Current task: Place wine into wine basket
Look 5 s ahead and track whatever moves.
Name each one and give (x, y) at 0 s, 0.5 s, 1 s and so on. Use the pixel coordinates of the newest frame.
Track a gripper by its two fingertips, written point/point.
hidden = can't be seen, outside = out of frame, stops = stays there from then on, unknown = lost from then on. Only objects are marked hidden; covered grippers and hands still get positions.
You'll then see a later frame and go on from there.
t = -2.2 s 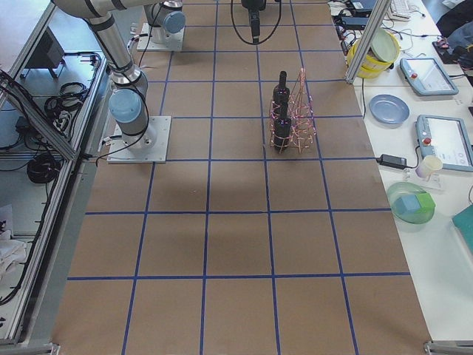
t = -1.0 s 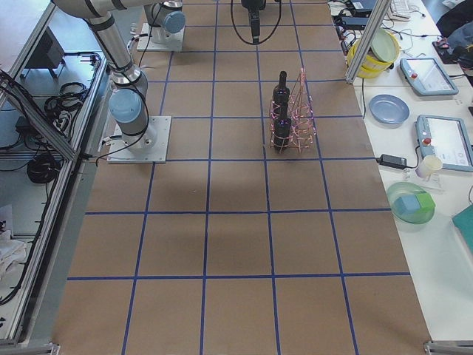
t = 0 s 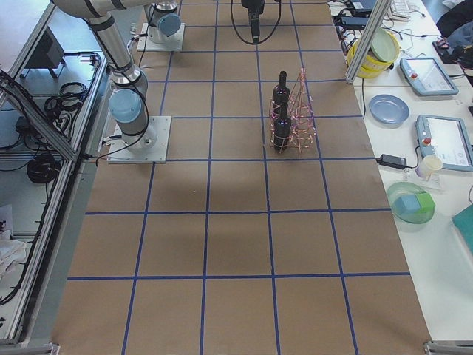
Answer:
dark wine bottle: hidden hidden (236, 25) (228, 34) (223, 41) (224, 44) (224, 47) (224, 49) stops
robot's left gripper: outside outside (242, 7)/(241, 10) (230, 19)/(229, 23) (228, 24)/(228, 28) (227, 27)/(227, 31) (228, 29)/(227, 33) (227, 30)/(227, 34) (228, 32)/(227, 36) stops

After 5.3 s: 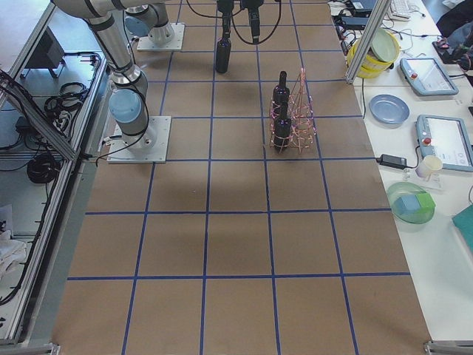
robot's left gripper: (228, 34)/(227, 38) (227, 35)/(227, 39) (227, 34)/(227, 39) (228, 32)/(228, 38) (238, 13)/(240, 24) outside outside outside stops
robot's right gripper: (254, 29)/(256, 43) (254, 29)/(256, 44) (254, 29)/(256, 44) (254, 29)/(255, 44) (253, 29)/(255, 44) (250, 24)/(251, 38) (250, 17)/(247, 30) (241, 13)/(237, 25) (230, 16)/(228, 26) (223, 25)/(222, 35) (221, 28)/(220, 39)

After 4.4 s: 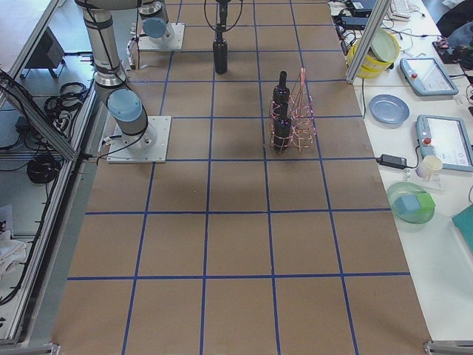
dark wine bottle: (220, 53) (220, 53) (220, 53) (221, 52) (227, 47) (239, 54) (255, 66) (272, 79) (289, 91) (288, 95) (285, 99)
robot's right gripper: (224, 22)/(223, 32) (221, 28)/(221, 38) (220, 29)/(219, 38) (220, 33)/(220, 37) (226, 26)/(225, 30) (240, 33)/(240, 38) (257, 43)/(256, 48) (277, 54)/(276, 60) (293, 67)/(293, 73) (289, 71)/(290, 77) (287, 73)/(288, 79)

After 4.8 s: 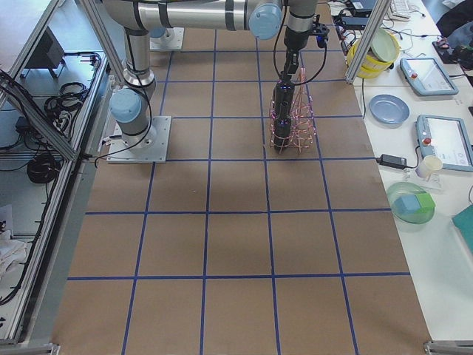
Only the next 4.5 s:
dark wine bottle: (285, 97) (284, 103) (284, 108) (283, 113) stops
robot's right gripper: (287, 72)/(288, 78) (288, 75)/(288, 80) (289, 85)/(289, 90) (288, 90)/(289, 95) (288, 86)/(290, 96) (283, 66)/(286, 81) (259, 35)/(262, 49) (253, 28)/(257, 42) (255, 25)/(260, 39) (254, 26)/(256, 40)

